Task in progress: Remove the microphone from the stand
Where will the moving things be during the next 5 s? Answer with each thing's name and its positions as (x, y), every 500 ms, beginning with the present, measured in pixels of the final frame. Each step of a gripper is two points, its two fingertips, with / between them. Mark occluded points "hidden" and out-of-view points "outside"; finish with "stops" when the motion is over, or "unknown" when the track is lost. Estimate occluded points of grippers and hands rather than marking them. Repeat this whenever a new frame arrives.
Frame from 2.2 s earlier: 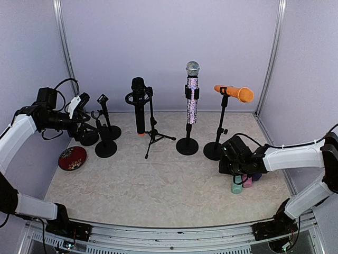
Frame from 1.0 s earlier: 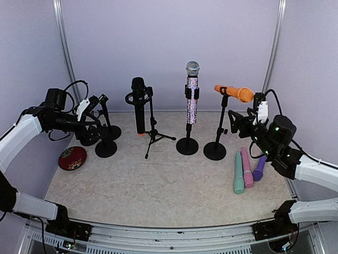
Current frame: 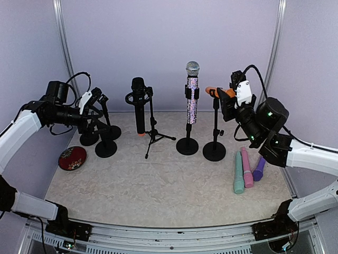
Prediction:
orange microphone: (224, 94) (218, 103) (205, 100) (168, 103) (166, 106) (170, 111) (178, 116) (189, 119) (215, 123) (231, 128) hidden
black round-base stand with U-shaped clip: (215, 134) (209, 146) (197, 145) (161, 147) (156, 150) (160, 154) (165, 157) (169, 155) (166, 150) (165, 148) (165, 148)
robot's left gripper: (103, 115)/(109, 128) (112, 112)/(117, 125) (124, 113)/(129, 127) (133, 113)/(138, 125) (151, 116)/(157, 127) (160, 123)/(162, 125) (170, 126)/(171, 129) (177, 126)/(177, 129) (167, 113)/(172, 126) (160, 109)/(164, 127) (128, 119)/(131, 139)
robot's right gripper: (218, 89)/(228, 86) (212, 98)/(223, 93) (201, 96)/(213, 91) (160, 98)/(173, 94) (153, 102)/(166, 98) (158, 106)/(171, 102) (168, 113)/(182, 108) (181, 117)/(195, 109) (223, 101)/(236, 98) (225, 133)/(235, 132) (216, 147)/(226, 146)

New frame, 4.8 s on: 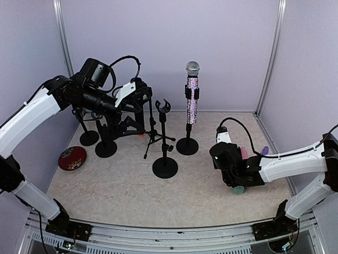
robot's left gripper: (141, 111)/(144, 132) (104, 119)/(111, 134) (99, 115)/(106, 130) (97, 115)/(105, 129) stops
robot's right gripper: (219, 148)/(228, 146) (217, 164)/(227, 162) (217, 173)/(234, 170) (207, 155)/(223, 154) (174, 149)/(181, 147) (167, 152)/(173, 152) (167, 149)/(171, 151) (170, 149)/(173, 151) (169, 147)/(170, 149) (169, 149)/(170, 150) (169, 152)/(171, 152)

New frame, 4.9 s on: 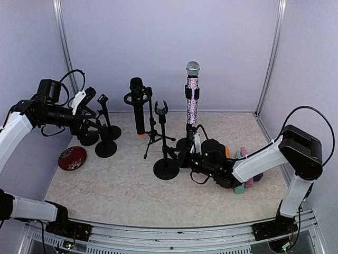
robot's right gripper: (169, 152)/(170, 152) (172, 153)/(173, 152) (172, 155)/(175, 152) (172, 149)/(184, 142) (179, 146)/(187, 150) (173, 152)/(176, 163) (172, 147)/(172, 157) (171, 149)/(171, 153) (173, 149)/(173, 153) (171, 150)/(174, 152) (171, 151)/(175, 151)

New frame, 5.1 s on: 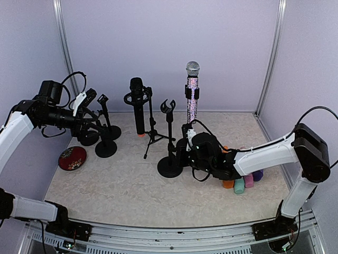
black round-base stand with U-shaped clip: (170, 148) (170, 148) (170, 155) (170, 157) (170, 157) (169, 156) (156, 161) (139, 167) (130, 167) stops
robot's left gripper: (98, 119)/(104, 132) (98, 119)/(104, 132) (98, 119)/(104, 132) (98, 119)/(104, 132) (98, 119)/(104, 132) (98, 119)/(104, 132) (92, 122)/(99, 134) (92, 130)/(98, 140) (102, 138)/(107, 150) (113, 142)/(119, 155) (125, 146)/(126, 152)
robot's right gripper: (171, 152)/(175, 151) (172, 151)/(183, 146) (184, 142)/(192, 143) (175, 150)/(182, 151) (162, 140)/(173, 136) (167, 143)/(171, 141) (158, 145)/(161, 142) (134, 153)/(137, 150) (121, 155)/(128, 147) (142, 156)/(154, 145) (158, 154)/(169, 147)

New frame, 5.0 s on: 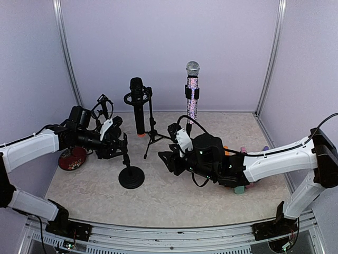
robot's left gripper: (125, 146)/(127, 152) (125, 150)/(128, 158) (122, 149)/(126, 160) (119, 153)/(122, 164) (117, 137)/(119, 150) (118, 131)/(119, 142) (122, 127)/(126, 139) (116, 123)/(122, 137) (116, 148)/(119, 159) (127, 151)/(129, 158) (129, 152)/(130, 156)
robot's right gripper: (159, 155)/(169, 148) (160, 155)/(169, 150) (161, 155)/(170, 150) (162, 155)/(170, 150) (163, 156)/(171, 151) (163, 156)/(171, 151) (165, 157)/(172, 153) (166, 155)/(174, 150) (168, 154)/(175, 149) (171, 152)/(177, 149) (173, 152)/(177, 150)

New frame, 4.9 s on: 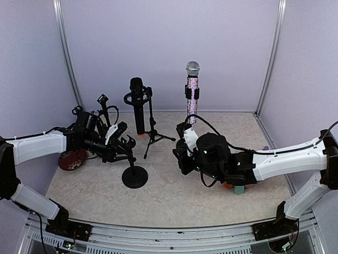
black round-base stand with U-shaped clip: (133, 167) (130, 155) (129, 151) (128, 153) (128, 152) (127, 145) (127, 136) stops
glittery microphone with silver head: (192, 92) (192, 92) (192, 92) (192, 92) (192, 92) (192, 92) (192, 92) (192, 92) (192, 92) (192, 93) (190, 99)
robot's left gripper: (129, 152)/(130, 156) (121, 139)/(122, 141) (118, 134)/(121, 139) (120, 134)/(123, 144) (126, 136)/(128, 142) (125, 129)/(126, 132) (126, 119)/(128, 122) (115, 110)/(124, 121) (102, 100)/(113, 111) (100, 106)/(111, 117) (102, 107)/(112, 119)
robot's right gripper: (173, 152)/(177, 150) (175, 153)/(177, 152) (180, 152)/(183, 151) (183, 151)/(186, 149) (183, 151)/(185, 149) (185, 150)/(186, 149) (188, 149)/(189, 148) (198, 124)/(211, 120) (182, 93)/(198, 88) (184, 95)/(194, 92) (182, 100)/(191, 95)

